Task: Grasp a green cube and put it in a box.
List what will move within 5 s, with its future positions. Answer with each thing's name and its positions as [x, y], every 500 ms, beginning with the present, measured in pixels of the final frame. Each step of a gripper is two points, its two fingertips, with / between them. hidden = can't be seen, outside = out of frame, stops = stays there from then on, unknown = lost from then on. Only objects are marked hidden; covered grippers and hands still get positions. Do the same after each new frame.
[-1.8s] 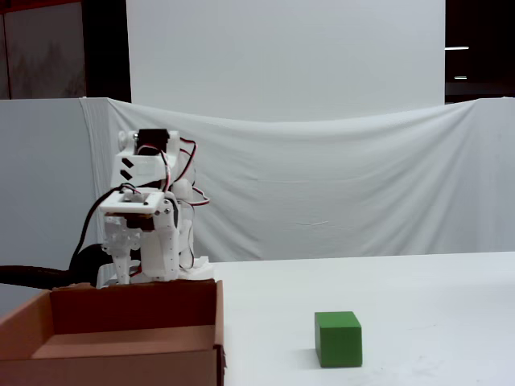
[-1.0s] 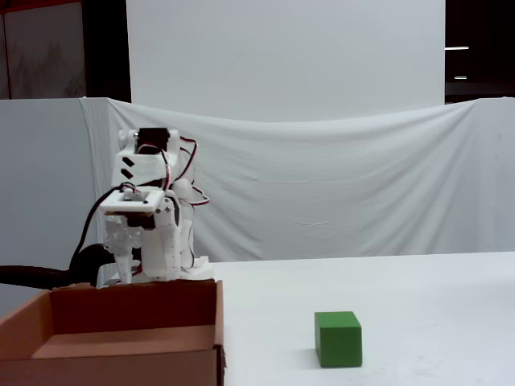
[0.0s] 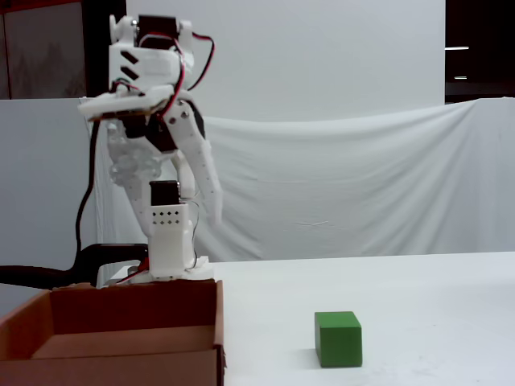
green cube: [338, 339] [338, 339] [338, 339] [338, 339] [338, 339] [338, 339] [338, 339] [338, 339] [337, 339] [337, 339] [307, 287]
white robot gripper: [150, 236]/[216, 224] [221, 264]/[295, 246] [286, 300]/[366, 279] [306, 324]/[381, 303] [306, 338]/[379, 321] [308, 337]/[376, 325] [309, 337]/[372, 328] [308, 343]/[367, 336] [311, 345]/[365, 339] [314, 347]/[364, 341] [282, 294]/[334, 290]

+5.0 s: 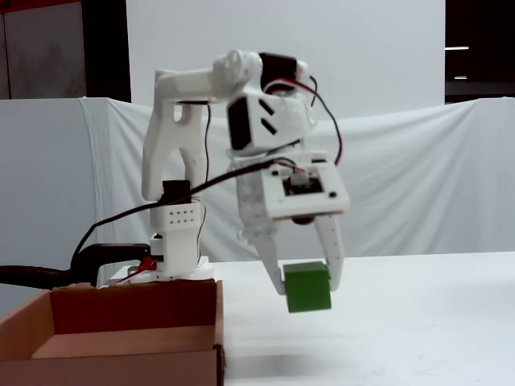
green cube: [307, 287] [229, 270] [175, 269] [134, 294] [132, 322] [133, 333] stops
white robot gripper: [282, 294]/[334, 290] [204, 276]/[255, 274] [151, 274]/[201, 274] [109, 299]/[160, 300] [108, 333]/[160, 334] [105, 311]/[163, 311] [113, 258]/[164, 258] [124, 258]/[166, 259] [129, 284]/[168, 285] [129, 288]/[169, 288] [132, 289]/[176, 285]

